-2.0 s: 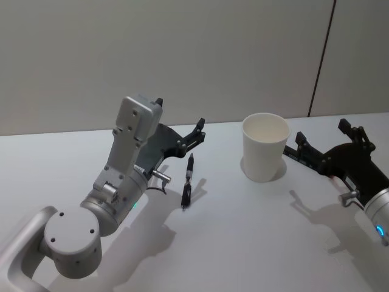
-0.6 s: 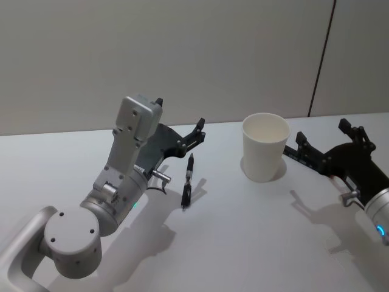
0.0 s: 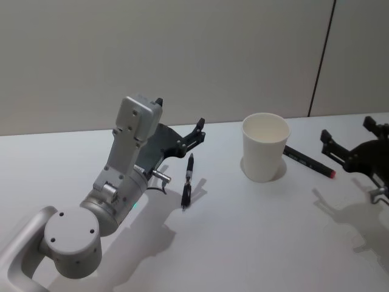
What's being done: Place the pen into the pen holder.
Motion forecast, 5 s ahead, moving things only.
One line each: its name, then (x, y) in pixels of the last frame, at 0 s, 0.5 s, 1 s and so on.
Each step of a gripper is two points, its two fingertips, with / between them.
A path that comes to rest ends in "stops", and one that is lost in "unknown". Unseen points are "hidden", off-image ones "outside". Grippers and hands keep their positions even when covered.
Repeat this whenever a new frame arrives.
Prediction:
robot's right gripper: (321, 133)/(363, 120) (340, 134)/(383, 120) (347, 133)/outside (347, 136)/outside (332, 139)/(372, 124) (319, 144)/(356, 129) (310, 152)/(346, 138) (303, 156)/(337, 142) (296, 159)/(330, 146) (292, 162)/(326, 149) (293, 162)/(321, 151)

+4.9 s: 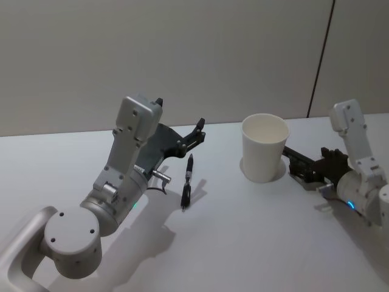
black marker with red ends: (305, 160) (305, 161) (302, 159) (299, 157) (299, 147) (302, 126) (311, 95) (317, 57) (304, 36) (284, 41) (273, 49)
robot's right gripper: (292, 162)/(323, 151) (295, 162)/(319, 153) (294, 161)/(315, 154) (297, 160)/(304, 157) (297, 158)/(303, 156) (299, 137)/(305, 135) (310, 104)/(318, 102) (322, 65)/(331, 63) (305, 45)/(313, 42) (283, 49)/(291, 45) (273, 57)/(280, 53)

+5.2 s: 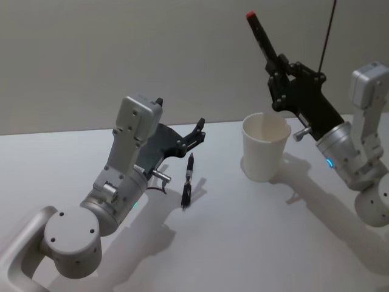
black marker with red ends: (269, 52) (264, 65) (257, 73) (253, 80) (252, 98) (252, 115) (251, 133) stops
robot's right gripper: (270, 62)/(278, 58) (265, 75)/(272, 71) (258, 82)/(265, 78) (253, 88)/(260, 84) (251, 92)/(258, 87) (242, 97)/(264, 83) (236, 102)/(270, 80) (252, 96)/(289, 77) (269, 97)/(308, 79) (284, 109)/(323, 94) (296, 128)/(337, 114)

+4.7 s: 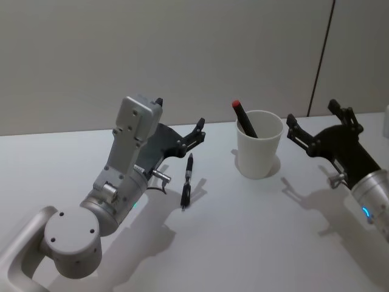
robot's left gripper: (161, 102)/(200, 122) (161, 102)/(200, 122) (162, 103)/(201, 123) (157, 115)/(195, 134) (150, 136)/(188, 155) (162, 153)/(199, 173) (172, 161)/(208, 180) (171, 164)/(206, 179) (168, 165)/(203, 178) (170, 168)/(205, 181) (173, 169)/(208, 184)
robot's right gripper: (290, 117)/(330, 103) (299, 133)/(340, 120) stops

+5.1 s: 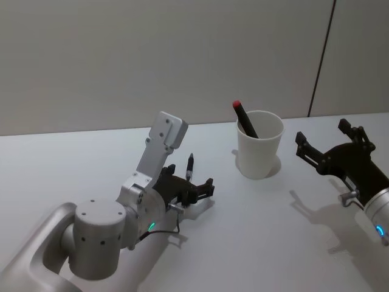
black and silver ballpoint pen: (188, 181) (188, 181) (188, 181) (188, 181) (188, 181) (188, 181) (188, 181) (188, 181) (189, 181) (193, 182) (196, 182)
robot's left gripper: (174, 170)/(208, 184) (177, 172)/(213, 186) (180, 176)/(216, 189) (175, 177)/(210, 190) (170, 177)/(206, 189) (176, 178)/(211, 190) (176, 178)/(212, 191) (176, 180)/(212, 191) (178, 181)/(211, 191) (187, 184)/(202, 189) (191, 186)/(197, 188)

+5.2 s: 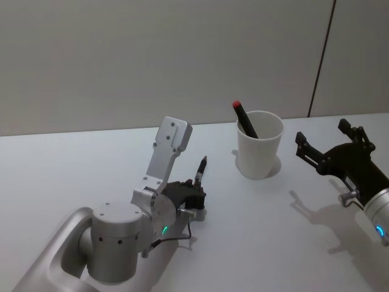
black and silver ballpoint pen: (196, 182) (191, 173) (173, 144) (165, 118) (191, 108) (216, 98) (242, 98) (259, 112) (264, 117) stops
robot's left gripper: (191, 186)/(197, 188) (186, 177)/(191, 179) (167, 151)/(173, 152) (156, 127)/(162, 127) (173, 108)/(179, 109) (199, 102)/(205, 103) (230, 113)/(236, 116) (245, 127)/(250, 130) (249, 131)/(254, 134) stops
robot's right gripper: (299, 135)/(340, 122) (299, 135)/(340, 122) (299, 135)/(340, 122) (299, 135)/(340, 122) (299, 135)/(340, 122) (299, 135)/(340, 122) (299, 135)/(340, 122) (299, 135)/(340, 122) (298, 134)/(339, 121) (294, 130)/(332, 119) (302, 123)/(333, 118)

